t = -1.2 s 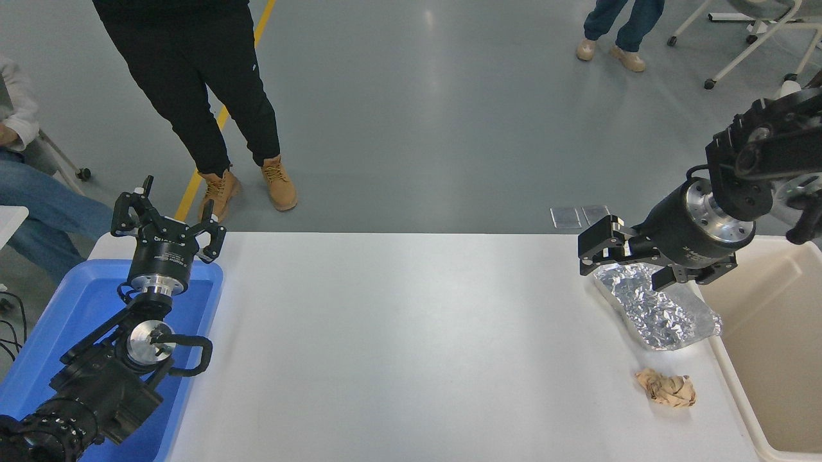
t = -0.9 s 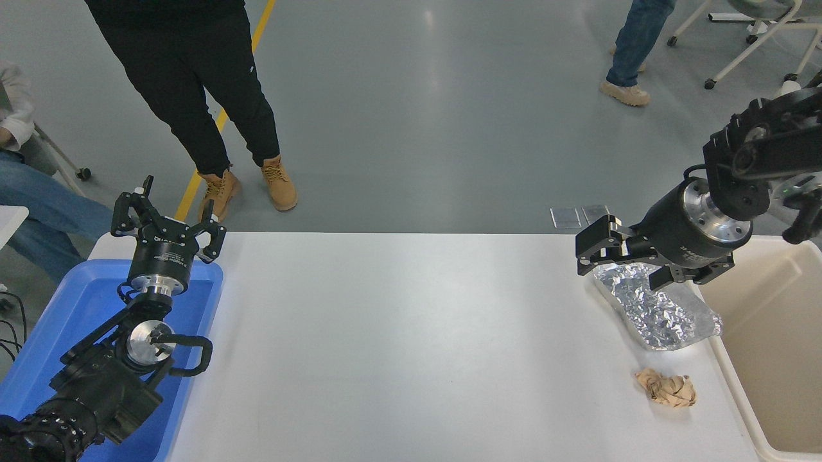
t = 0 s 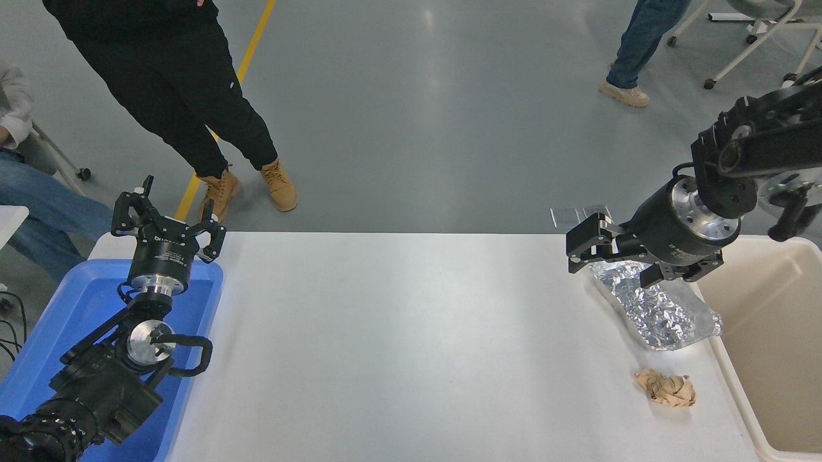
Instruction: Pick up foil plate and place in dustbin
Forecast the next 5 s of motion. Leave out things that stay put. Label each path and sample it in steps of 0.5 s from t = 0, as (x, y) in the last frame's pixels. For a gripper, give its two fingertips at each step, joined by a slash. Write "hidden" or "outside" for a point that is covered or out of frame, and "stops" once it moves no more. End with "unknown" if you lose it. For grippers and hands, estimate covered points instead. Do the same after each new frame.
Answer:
silver foil tray: (654, 295) (654, 295) (654, 295) (654, 295) (654, 295) (654, 295) (654, 295) (654, 295) (656, 298) (653, 299) (636, 254)
robot's right gripper: (574, 264)/(640, 279) (552, 247)/(617, 260) (560, 239)/(620, 255) (609, 236)/(661, 264) (701, 246)/(749, 286) (718, 293)/(764, 336) (709, 302)/(748, 342) (687, 312)/(720, 350) (685, 342)/(690, 348) (688, 353)/(688, 353) (673, 307)/(673, 307)

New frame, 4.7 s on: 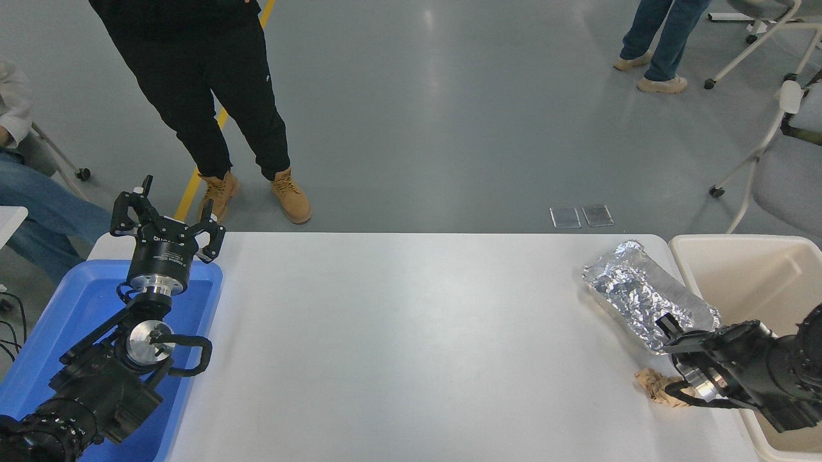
silver foil tray: (650, 298) (626, 224) (641, 120) (673, 62) (753, 120) (820, 239) (814, 329) hidden hidden hidden hidden
robot's right gripper: (684, 343)/(684, 343) (661, 277)/(661, 277) (688, 168)/(688, 168) (729, 98)/(729, 98) outside outside outside outside (697, 168)/(730, 210) (557, 193)/(608, 218) unknown

